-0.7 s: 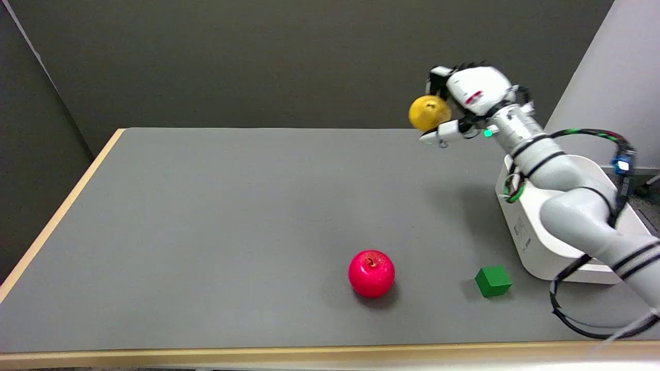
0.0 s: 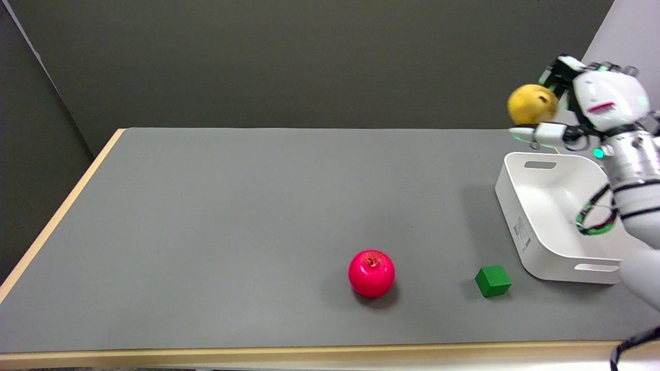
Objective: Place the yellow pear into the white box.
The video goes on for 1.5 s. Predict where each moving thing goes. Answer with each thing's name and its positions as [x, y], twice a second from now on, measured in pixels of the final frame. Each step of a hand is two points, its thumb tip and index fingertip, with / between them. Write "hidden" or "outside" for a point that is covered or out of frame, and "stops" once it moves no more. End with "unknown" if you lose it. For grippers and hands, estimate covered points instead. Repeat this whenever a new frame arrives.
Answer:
yellow pear: [533, 106] [576, 147] [568, 176] [556, 192]
white robot hand: [511, 131]/[547, 89] [553, 167]/[592, 132] [563, 181]/[602, 138] [565, 185]/[603, 136]

